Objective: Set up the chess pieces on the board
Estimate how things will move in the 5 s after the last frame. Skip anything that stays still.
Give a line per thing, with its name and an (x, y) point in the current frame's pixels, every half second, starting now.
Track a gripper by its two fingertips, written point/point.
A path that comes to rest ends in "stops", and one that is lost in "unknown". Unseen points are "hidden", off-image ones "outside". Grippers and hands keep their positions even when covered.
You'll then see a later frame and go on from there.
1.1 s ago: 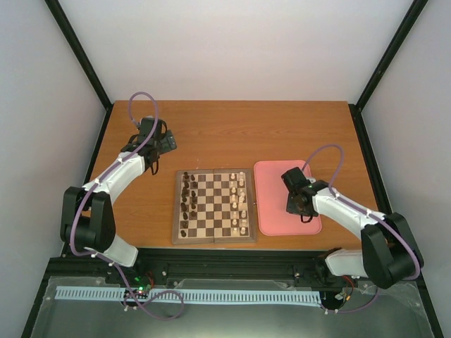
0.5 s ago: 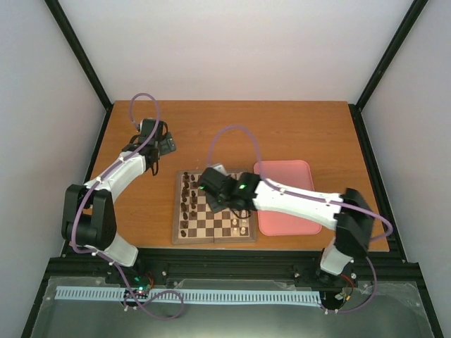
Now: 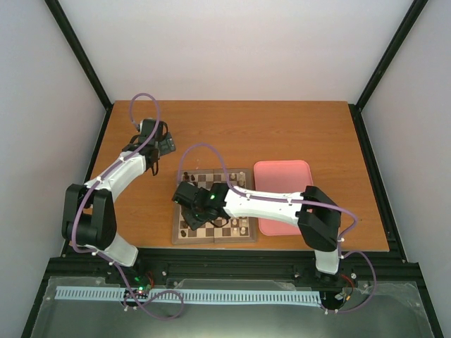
robot's right gripper: (193, 218)/(195, 217) (191, 224)/(193, 223) (191, 224)/(192, 223) (192, 224)/(194, 222) (192, 225)/(195, 222) (191, 224)/(198, 219) (204, 209)/(216, 202) (289, 194)/(302, 195) (304, 201)/(315, 205) (309, 200)/(314, 202) (309, 201)/(313, 203)

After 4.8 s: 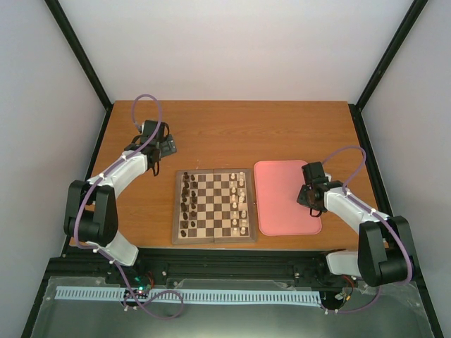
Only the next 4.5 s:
robot's right gripper: (310, 200)/(313, 201) (310, 203)/(312, 204) (292, 191)/(294, 191) (219, 208)/(220, 207) (196, 227)/(198, 226) (194, 231)/(196, 230) (191, 233)/(193, 232) (190, 235)/(193, 232) (189, 231)/(197, 224) (217, 197)/(244, 185)

